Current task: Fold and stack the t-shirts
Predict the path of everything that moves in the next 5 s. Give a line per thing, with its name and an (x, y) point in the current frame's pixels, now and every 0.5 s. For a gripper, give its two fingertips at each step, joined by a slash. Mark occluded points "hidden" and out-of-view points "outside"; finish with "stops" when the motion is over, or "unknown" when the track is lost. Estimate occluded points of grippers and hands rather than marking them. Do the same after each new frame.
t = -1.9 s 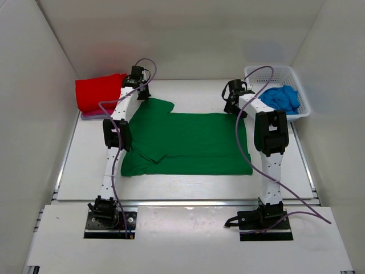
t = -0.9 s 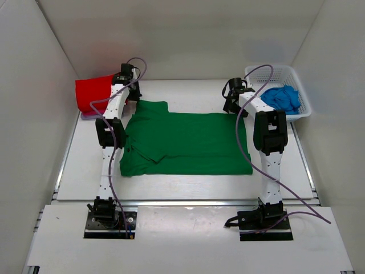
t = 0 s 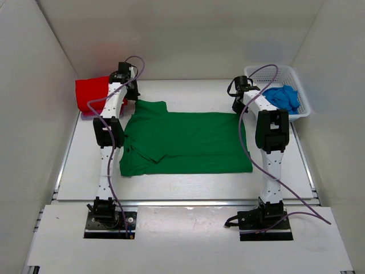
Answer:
green t-shirt: (182, 142) (181, 140) (182, 142) (184, 145) (184, 147) (184, 150) (184, 152) (185, 152) stops
robot's left gripper: (137, 99)/(137, 99) (135, 89)/(135, 89) (141, 99)/(141, 99) (135, 113)/(135, 113) (135, 130)/(135, 130) (130, 133)/(130, 133) (127, 133)/(127, 133) (127, 140)/(127, 140) (128, 145)/(128, 145) (130, 154)/(130, 154) (127, 164)/(134, 163)
robot's right gripper: (239, 112)/(239, 112) (237, 110)/(237, 110) (238, 113)/(238, 113) (239, 117)/(239, 117) (242, 125)/(242, 125) (244, 134)/(244, 134) (244, 136)/(244, 136) (244, 141)/(244, 141) (244, 143)/(244, 143) (245, 145)/(245, 145) (241, 149)/(249, 150)

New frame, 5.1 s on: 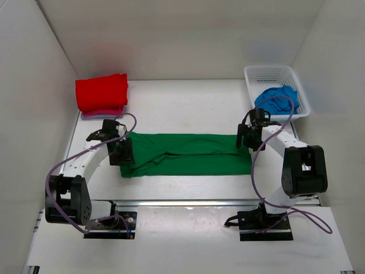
green t-shirt: (186, 155) (186, 155) (187, 154) (192, 149) (189, 144) (182, 142) stops
robot's left gripper: (123, 164)/(135, 162) (139, 157)/(140, 157) (142, 160)/(142, 160) (152, 135)/(153, 135) (169, 101)/(170, 101) (169, 102)/(170, 101) (152, 91)/(153, 91) (131, 123)/(132, 123) (160, 181)/(166, 180) (173, 195)/(180, 194) (181, 197)/(182, 197)
robot's right gripper: (238, 147)/(251, 149) (236, 134)/(245, 135) (228, 147)/(237, 147) (224, 164)/(235, 163) (202, 177)/(213, 175) (181, 178)/(193, 174) (184, 176)/(200, 171) (214, 166)/(229, 165) (216, 181)/(224, 181) (212, 182)/(220, 182) (212, 184)/(216, 184)

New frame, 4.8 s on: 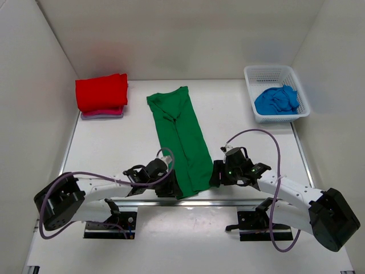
green t-shirt: (182, 143) (180, 145) (179, 145) (178, 140) (179, 134) (180, 132) stops
robot's left gripper: (176, 197)/(185, 195) (178, 197)/(178, 197) (160, 201)/(160, 201) (161, 176)/(161, 176) (164, 151)/(164, 151) (163, 146)/(163, 146) (162, 144)/(162, 144) (158, 141)/(166, 137) (159, 134)/(167, 129) (153, 142)/(163, 138) (158, 138)/(161, 137)
robot's right gripper: (210, 183)/(218, 183) (211, 188)/(211, 188) (203, 201)/(203, 201) (198, 172)/(198, 172) (201, 143)/(201, 143) (196, 140)/(196, 140) (198, 136)/(198, 136) (194, 129)/(200, 129) (197, 128)/(204, 128) (197, 131)/(203, 130) (195, 130)/(200, 129)

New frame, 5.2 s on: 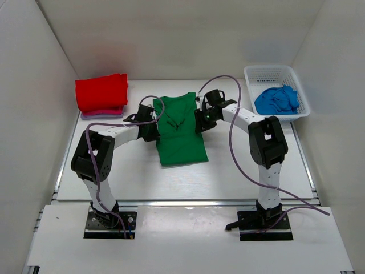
robot's left gripper: (160, 138)/(160, 138) (160, 137)/(160, 137) (161, 132)/(161, 132) (161, 130)/(161, 130) (155, 131)/(165, 129) (159, 160)/(169, 158) (157, 159)/(167, 156) (161, 160)/(171, 157) (166, 159)/(175, 156) (156, 162)/(167, 160) (158, 161)/(167, 160)
robot's right gripper: (196, 132)/(199, 131) (194, 133)/(197, 132) (196, 131)/(196, 131) (200, 126)/(200, 126) (198, 128)/(207, 125) (205, 147)/(213, 145) (205, 153)/(213, 151) (205, 153)/(213, 151) (205, 154)/(213, 153) (204, 155)/(211, 153) (200, 156)/(206, 155)

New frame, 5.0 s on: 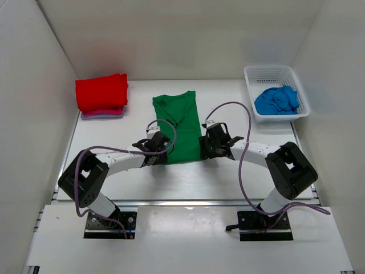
green t-shirt: (179, 128) (178, 128) (183, 138) (180, 147) (180, 141) (180, 137) (180, 133) (180, 133) (180, 130) (181, 126) (181, 123)
robot's left gripper: (159, 161)/(167, 160) (163, 160)/(164, 160) (162, 169)/(162, 169) (158, 179)/(158, 179) (158, 162)/(158, 162) (159, 150)/(159, 150) (159, 135)/(159, 135) (161, 133)/(161, 133) (161, 129)/(161, 129) (161, 124)/(162, 124) (160, 121)/(163, 119)
robot's right gripper: (201, 156)/(206, 155) (195, 158)/(200, 156) (197, 172)/(197, 172) (202, 177)/(202, 177) (204, 162)/(204, 162) (204, 149)/(204, 149) (202, 132)/(202, 132) (201, 129)/(201, 129) (199, 119)/(199, 119) (196, 114)/(196, 114) (190, 114)/(197, 114)

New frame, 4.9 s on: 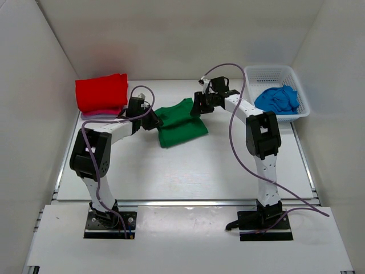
green t-shirt: (181, 123) (180, 122) (180, 122) (180, 122) (180, 122) (180, 122) (179, 127) (178, 132) (177, 136) (176, 148) (177, 148)
robot's left gripper: (160, 124)/(163, 122) (159, 112)/(162, 110) (156, 112)/(160, 109) (151, 109)/(157, 106) (157, 112)/(162, 111) (159, 113)/(162, 112) (161, 121)/(161, 121) (161, 132)/(161, 132) (155, 148)/(155, 148) (154, 155)/(154, 155) (154, 140)/(154, 140)
robot's right gripper: (191, 113)/(196, 113) (189, 100)/(197, 98) (195, 103)/(201, 99) (195, 108)/(200, 103) (195, 110)/(198, 107) (194, 109)/(195, 107) (196, 120)/(196, 120) (197, 138)/(197, 138) (199, 153)/(199, 153) (201, 154)/(201, 154) (198, 136)/(198, 136)

